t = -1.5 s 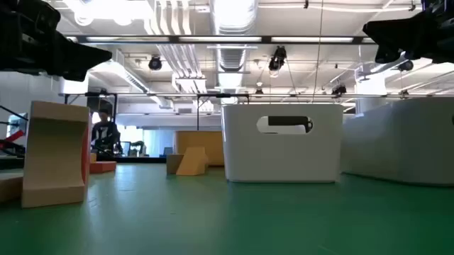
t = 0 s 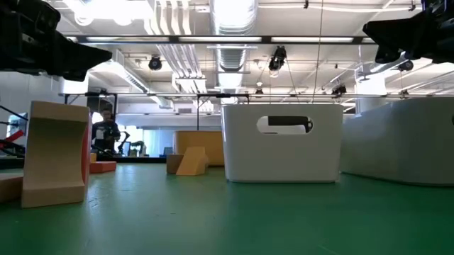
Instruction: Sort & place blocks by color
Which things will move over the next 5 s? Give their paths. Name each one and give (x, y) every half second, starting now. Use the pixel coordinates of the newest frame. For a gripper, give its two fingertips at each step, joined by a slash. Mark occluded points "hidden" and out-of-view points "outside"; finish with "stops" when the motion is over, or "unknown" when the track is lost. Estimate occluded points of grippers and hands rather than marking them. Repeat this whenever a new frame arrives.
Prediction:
robot's left gripper: (109, 62)/(109, 62) (109, 62)/(109, 62) (109, 62)/(109, 62) (109, 62)/(109, 62) (109, 62)/(109, 62) (109, 62)/(109, 62) (109, 62)/(109, 62) (111, 61)/(110, 61) (111, 55)/(111, 55) (110, 40)/(110, 39) (105, 11)/(105, 10)
robot's right gripper: (363, 43)/(361, 44) (363, 43)/(361, 44) (363, 43)/(361, 44) (363, 43)/(361, 44) (363, 43)/(361, 44) (363, 43)/(361, 44) (363, 43)/(361, 44) (363, 43)/(361, 44) (363, 43)/(361, 44) (363, 40)/(361, 41) (369, 3)/(367, 5)

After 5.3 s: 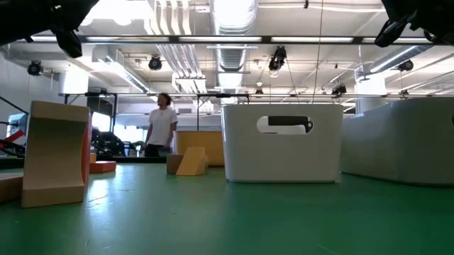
robot's right gripper: outside outside/(317, 2) outside (231, 18)/(231, 19) (192, 40)/(193, 41) (179, 15)/(179, 17) (156, 5)/(156, 8) (118, 29)/(123, 42) (94, 61)/(102, 70) (60, 73)/(73, 84) (68, 96)/(80, 103)

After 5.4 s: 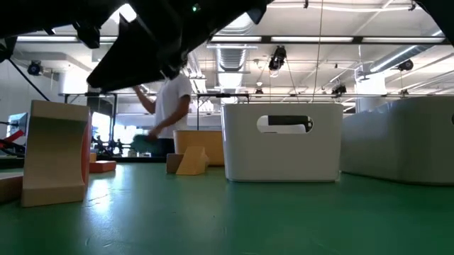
red rectangular block: (74, 152) (74, 152) (73, 152) (82, 157) (102, 166) (109, 168) (107, 168) (106, 167) (105, 167) stops
robot's right gripper: (96, 82)/(106, 86) (68, 62)/(74, 71) (67, 73)/(67, 73) (65, 114)/(65, 114) (98, 93)/(98, 93) (122, 124)/(117, 114) (113, 134)/(104, 123) (118, 177)/(108, 163) (103, 155)/(102, 151) (96, 123)/(96, 123) (100, 140)/(105, 139)

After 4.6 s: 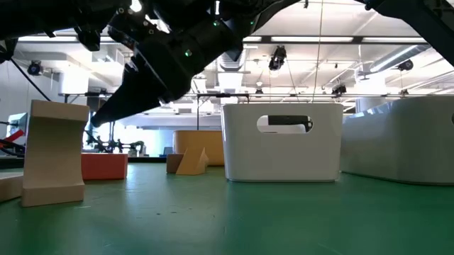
red rectangular block: (101, 166) (101, 166) (101, 166) (101, 166) (135, 100) hidden hidden hidden hidden hidden hidden
robot's left gripper: (131, 0)/outside (131, 1)/(131, 0) (131, 1)/(131, 1) (132, 2)/(131, 1) (132, 2)/(132, 1) (133, 4)/(133, 4) (134, 4)/(134, 4) (134, 6)/(134, 6) (142, 32)/(142, 32) (152, 87)/(152, 87) (90, 124)/(90, 124)
robot's right gripper: (96, 120)/(96, 120) (99, 142)/(106, 140) (93, 169)/(102, 166) (96, 165)/(101, 163) (139, 99)/(140, 102) (219, 84)/(218, 87) (264, 122)/(263, 122) (257, 119)/(257, 118) (278, 88)/(274, 90) (294, 59)/(291, 62) (295, 58)/(292, 60)

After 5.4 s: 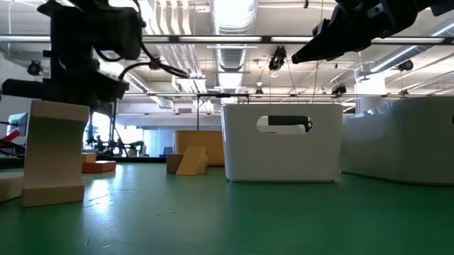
orange rectangular block: hidden hidden hidden (88, 153) (132, 114) (201, 53) (256, 22) (283, 20) (287, 20) (286, 23) (297, 39)
robot's left gripper: (74, 143)/(65, 145) (91, 147)/(62, 155) (98, 158)/(72, 168) (90, 161)/(78, 166) (140, 110)/(135, 116) (213, 26)/(215, 22) (255, 10)/(258, 2) (282, 6)/outside (281, 6)/outside (280, 11)/outside (277, 24)/(289, 5)
robot's right gripper: (295, 58)/(293, 60) (298, 65)/(296, 66) (298, 64)/(295, 66) (296, 62)/(294, 64) (293, 56)/(291, 58) (287, 33)/(285, 40) (282, 3)/(276, 25) (282, 8)/(277, 27) (282, 19)/(279, 26) (283, 24)/(280, 31) (287, 37)/(285, 44)

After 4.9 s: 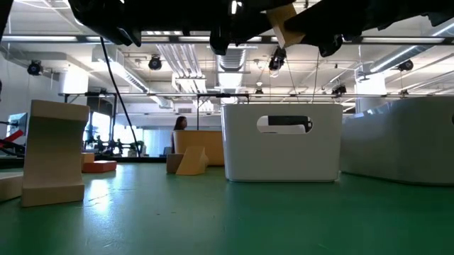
orange rectangular block: (286, 25) (341, 94) hidden hidden hidden hidden hidden hidden hidden hidden hidden
brown wooden block: (179, 164) (179, 164) (179, 164) (179, 164) (179, 164) (179, 164) (176, 163) (165, 160) (175, 138) (214, 89) hidden
wooden cylinder block: (196, 163) (196, 163) (196, 163) (196, 163) (196, 163) (196, 163) (198, 163) (205, 162) (213, 162) stops
robot's left gripper: (279, 19)/outside (259, 26)/(268, 9) (255, 23)/(263, 6) (244, 54)/(253, 43) (193, 110)/(210, 107) (172, 140)/(198, 134) (168, 154)/(194, 151) (163, 162)/(176, 162) (178, 133)/(186, 132) (215, 88)/(218, 87) (214, 119)/(216, 120)
robot's right gripper: (284, 28)/(281, 36) (348, 101)/(346, 103) (411, 138)/(402, 137) (404, 136)/(390, 133) (376, 101)/(367, 102) (367, 95)/(359, 96) (368, 95)/(359, 96) (365, 94)/(357, 96) (364, 93)/(356, 95) (361, 92)/(352, 94) (358, 90)/(348, 92)

